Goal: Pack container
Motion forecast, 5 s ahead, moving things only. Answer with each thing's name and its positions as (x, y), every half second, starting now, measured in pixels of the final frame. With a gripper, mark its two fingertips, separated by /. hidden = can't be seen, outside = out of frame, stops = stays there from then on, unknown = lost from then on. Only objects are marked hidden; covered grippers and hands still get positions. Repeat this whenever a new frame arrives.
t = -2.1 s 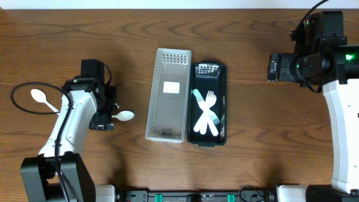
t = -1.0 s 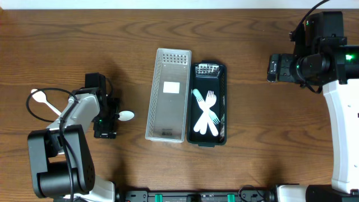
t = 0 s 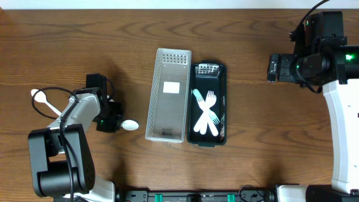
white plastic spoon: (116, 123) (134, 111) (153, 100) (169, 103) (178, 110) stops
robot's left gripper: (119, 126)/(120, 122) (114, 110)/(114, 110) (151, 88)/(151, 89) (169, 100)/(173, 101) (148, 79)/(176, 90) (78, 86)/(102, 69) (89, 98)/(107, 81) (93, 102)/(111, 86) (94, 103)/(112, 86) (93, 108)/(112, 92) (95, 100)/(106, 92)

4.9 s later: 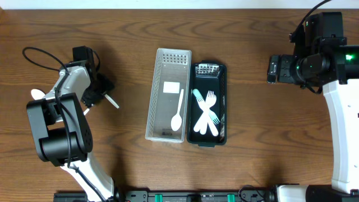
white plastic spoon: (103, 93) (101, 95) (106, 96) (149, 100) (168, 108) (171, 113) stops
robot's left gripper: (94, 102)/(108, 90) (100, 96)/(101, 96) (102, 103)/(102, 103) (149, 93)/(150, 93) (169, 105)/(170, 105) (147, 95)/(176, 101) (50, 117)/(61, 84) (61, 133)/(56, 105) (65, 140)/(58, 117) (70, 143)/(65, 121) (66, 138)/(62, 115)

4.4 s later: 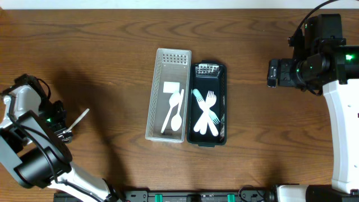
white plastic spoon: (71, 127) (71, 128) (72, 128) (75, 125) (82, 120) (92, 114) (106, 101) (144, 100) (164, 110) (165, 115) (165, 115)
robot's left gripper: (69, 142)/(63, 120) (67, 138)/(62, 116) (67, 138)/(63, 117) (72, 136)/(70, 117) (79, 127)/(78, 124) (80, 125)/(80, 124) (83, 98)/(83, 97) (152, 85)/(153, 86) (161, 98)/(169, 102) (142, 72)/(163, 80) (40, 84)/(59, 69)

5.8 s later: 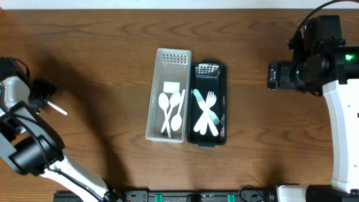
white plastic spoon: (165, 115) (165, 115) (165, 115) (165, 115) (165, 115) (166, 110) (166, 105) (166, 101) stops
white plastic spoon: (48, 102) (47, 102) (47, 104) (68, 99) (143, 89) (158, 97) (159, 108) (160, 116) stops
robot's left gripper: (38, 109)/(51, 92) (44, 108)/(50, 101) (47, 106)/(48, 105) (55, 88)/(55, 88) (149, 73)/(149, 73) (168, 96)/(174, 98) (142, 60)/(166, 66) (81, 27)/(115, 27) (70, 48)/(104, 46) (65, 98)/(103, 94) (76, 129)/(111, 126)
robot's right gripper: (268, 78)/(300, 81) (268, 79)/(300, 81) (268, 79)/(300, 81) (268, 70)/(299, 72) (268, 70)/(300, 72) (267, 72)/(298, 74) (267, 56)/(298, 58) (244, 20)/(275, 18) (257, 45)/(287, 43) (267, 95)/(301, 93) (266, 127)/(299, 125)

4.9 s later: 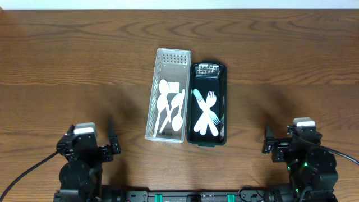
robot's left gripper: (74, 125)/(109, 122) (81, 141)/(114, 139) (81, 142)/(114, 140) (81, 142)/(114, 140) (81, 142)/(114, 140) (81, 142)/(114, 140) (81, 142)/(114, 140) (75, 105)/(113, 106) (97, 111)/(128, 112) (100, 114)/(130, 116) (100, 114)/(130, 116)
robot's right gripper: (266, 124)/(299, 123) (263, 140)/(295, 138) (263, 144)/(294, 142) (271, 105)/(308, 103) (262, 113)/(295, 110) stops

